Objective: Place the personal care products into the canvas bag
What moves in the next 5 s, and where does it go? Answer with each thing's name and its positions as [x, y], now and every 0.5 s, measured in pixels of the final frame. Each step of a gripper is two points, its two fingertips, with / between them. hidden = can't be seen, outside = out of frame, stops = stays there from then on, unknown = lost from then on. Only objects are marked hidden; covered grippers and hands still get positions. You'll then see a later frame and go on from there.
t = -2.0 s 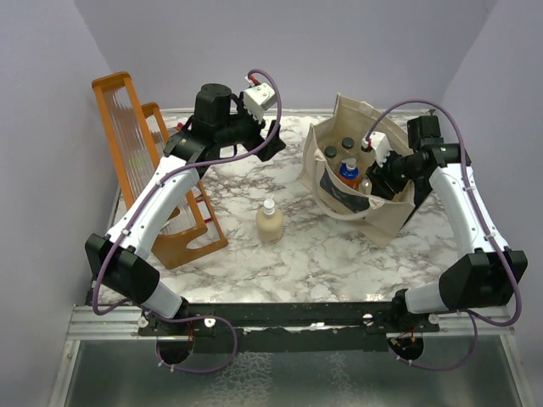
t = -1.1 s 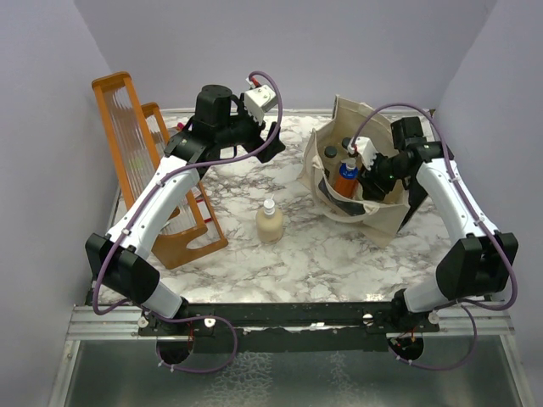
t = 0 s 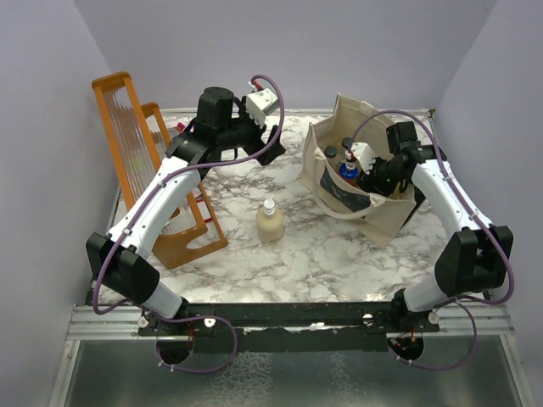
robot's left gripper: [268, 130]/[286, 150] [268, 130]/[286, 150] [268, 130]/[285, 150] [257, 113]/[279, 133] [218, 88]/[247, 103] [203, 78]/[234, 89] [200, 78]/[231, 88] [199, 77]/[231, 88] [200, 76]/[232, 88] [202, 77]/[233, 89] [207, 80]/[237, 92]
robot's right gripper: [369, 199]/[377, 185] [369, 200]/[381, 176] [363, 170]/[379, 145] [338, 157]/[351, 128] [293, 189]/[293, 153] [269, 207]/[263, 172] [262, 212]/[256, 180] [261, 218]/[254, 191] [266, 222]/[259, 203] [266, 215]/[262, 205] [267, 214]/[264, 204]

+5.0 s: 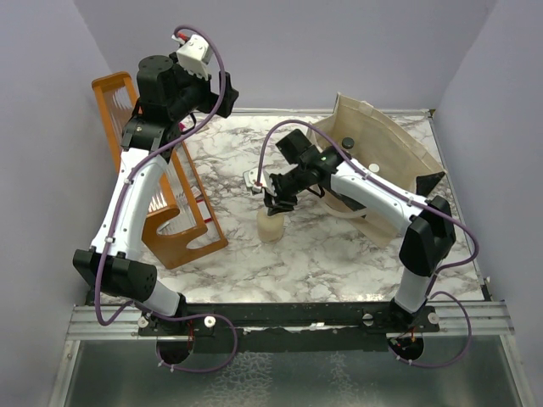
cream pump bottle: [271, 222] [275, 220] [281, 217] [281, 218] [281, 219] [281, 219] [281, 219] [282, 220] [285, 205] [290, 188] [299, 176]
robot's left gripper: [207, 79]/[237, 92] [216, 88]/[243, 101] [220, 92]/[246, 106] [220, 93]/[245, 107] [222, 94]/[247, 109] [223, 98]/[248, 112] [225, 101]/[249, 115] [226, 101]/[250, 116] [226, 100]/[250, 116] [226, 101]/[250, 117] [231, 104]/[254, 119]
robot's right gripper: [267, 214]/[264, 204] [271, 210]/[269, 201] [276, 206]/[276, 197] [276, 209]/[277, 199] [276, 208]/[277, 199] [277, 209]/[277, 200] [277, 209]/[278, 200] [278, 209]/[279, 199] [280, 195]/[281, 184] [286, 177]/[287, 165] [292, 161]/[295, 149]

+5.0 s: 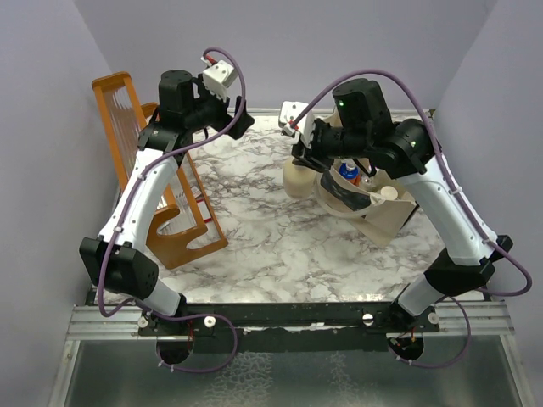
cream pump bottle: [300, 175] [319, 162] [357, 144] [379, 151] [389, 156] [398, 161] [405, 166] [405, 174] [403, 178] [401, 181] [401, 184]
robot's left gripper: [231, 104]/[254, 120] [237, 110]/[259, 125] [244, 111]/[265, 127] [282, 117]/[297, 138] [333, 148]/[338, 175] [385, 186]/[383, 216] [394, 201]/[392, 220] [395, 208]/[395, 209] stops
robot's right gripper: [293, 160]/[295, 148] [310, 144]/[314, 131] [360, 113]/[369, 100] [382, 117]/[392, 107] [407, 130]/[418, 122] [410, 137]/[420, 129] [408, 140]/[418, 132] [410, 149]/[419, 141] [411, 157]/[419, 149] [408, 160]/[415, 151] [405, 164]/[412, 155]

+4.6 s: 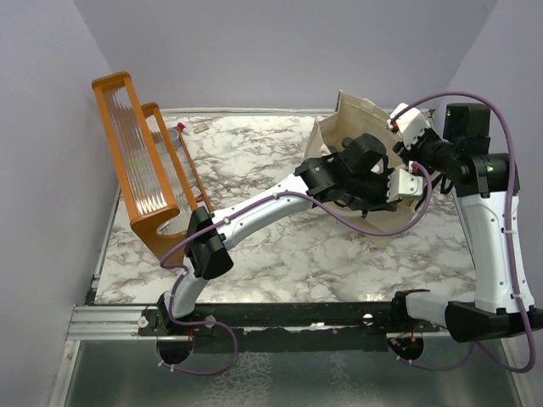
cream pump bottle: [400, 181] [401, 184] [402, 187] [401, 188] [401, 188] [402, 189] [402, 191] [403, 196] [403, 200] [401, 204] [397, 205]
robot's left gripper: [396, 209]/[396, 210] [397, 207]/[396, 212] [393, 191]/[392, 219] [373, 160]/[380, 185] [378, 157]/[386, 170] [386, 160]/[394, 167] [391, 165]/[398, 173] [395, 171]/[402, 178] [399, 175]/[405, 183] [399, 178]/[405, 186] [394, 171]/[403, 183]
robot's right gripper: [407, 160]/[415, 151] [405, 164]/[412, 156] [405, 166]/[413, 158] [406, 167]/[414, 158] [407, 167]/[415, 159] [407, 167]/[415, 159] [407, 168]/[414, 160] [408, 174]/[415, 165] [408, 177]/[416, 168] [403, 180]/[410, 172] [402, 176]/[409, 168]

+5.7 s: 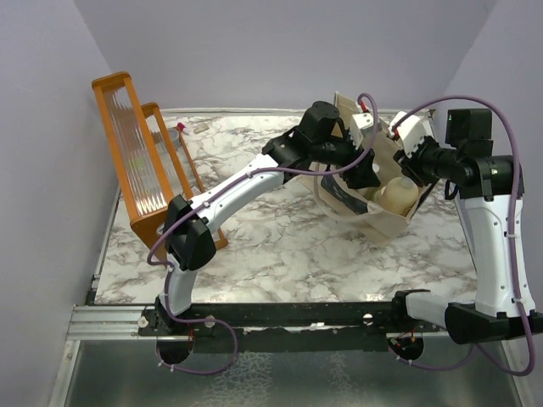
robot's left gripper: [372, 165]/[380, 183] [380, 175]/[387, 181] [389, 180]/[395, 185] [396, 183]/[402, 189] [392, 175]/[399, 184] [378, 156]/[386, 167] [395, 162]/[401, 180] [407, 172]/[410, 187] [412, 174]/[412, 181] [412, 172]/[413, 180] [409, 171]/[409, 178]
robot's right gripper: [404, 170]/[411, 161] [406, 168]/[413, 159] [407, 168]/[414, 160] [407, 173]/[414, 164] [407, 173]/[413, 165] [405, 168]/[411, 160] [404, 162]/[411, 154] [404, 163]/[411, 156] [404, 163]/[411, 156] [404, 161]/[412, 153] [399, 151]/[425, 132]

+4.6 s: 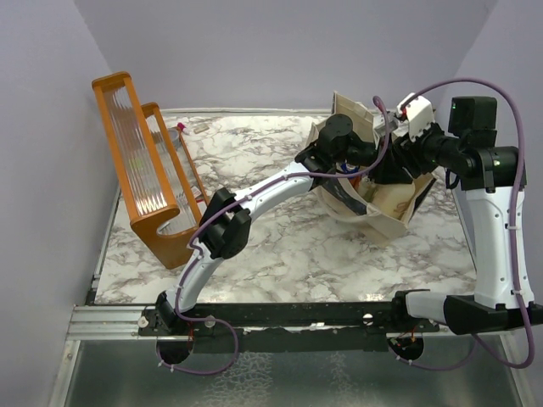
cream pump bottle: [393, 195] [390, 191] [381, 176] [355, 135] [313, 99] [277, 76] [266, 81] [249, 78] stops
beige canvas bag: [367, 170] [367, 170] [367, 170] [367, 170] [367, 170] [367, 171] [368, 172] [371, 173] [364, 175] [356, 176] [349, 176]
robot's left gripper: [412, 172]/[412, 179] [408, 167]/[409, 174] [394, 152]/[396, 159] [366, 101]/[369, 109] [322, 62]/[328, 69] [275, 38]/[282, 46] [266, 47]/[274, 54] [248, 43]/[258, 51] stops
robot's right gripper: [401, 161]/[416, 148] [400, 145]/[427, 126] [414, 119]/[447, 102] [407, 135]/[434, 115] [359, 174]/[371, 153] [320, 173]/[331, 155] [307, 162]/[310, 158] [294, 162]/[296, 159] [282, 164]/[284, 161] [272, 166]/[274, 162] [275, 169]/[286, 146]

